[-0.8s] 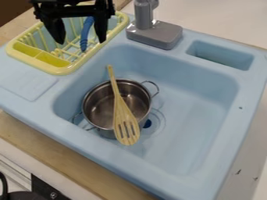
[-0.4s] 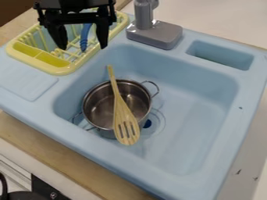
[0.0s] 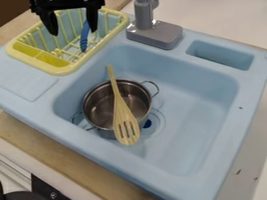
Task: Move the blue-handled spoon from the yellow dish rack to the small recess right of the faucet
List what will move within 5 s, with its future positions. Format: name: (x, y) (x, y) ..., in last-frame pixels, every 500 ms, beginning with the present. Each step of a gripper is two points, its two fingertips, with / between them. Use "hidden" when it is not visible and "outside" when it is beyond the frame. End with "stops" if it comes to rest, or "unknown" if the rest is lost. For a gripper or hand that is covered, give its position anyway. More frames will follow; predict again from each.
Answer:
blue-handled spoon: (86, 35) (86, 35) (86, 35) (84, 37) (80, 39) (75, 30) (83, 15) (107, 19) (140, 36) (171, 48) (189, 37)
black robot gripper: (55, 35)/(93, 32) (63, 37)/(97, 33) (67, 45)/(98, 41) (71, 48)/(95, 44) (75, 48)/(88, 47) (68, 37)/(78, 35) outside outside outside (160, 47)/(172, 41) (181, 41)/(190, 34)

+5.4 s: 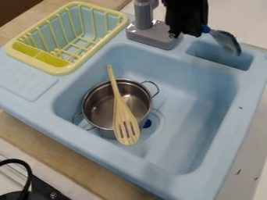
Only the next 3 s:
blue-handled spoon: (204, 28) (202, 32) (201, 38) (202, 46) stops
black robot gripper: (197, 36)/(204, 28) (197, 41)/(203, 32) (196, 46)/(204, 35) (194, 53)/(206, 37) (181, 59)/(202, 34) (166, 62)/(195, 37) (156, 64)/(190, 38)

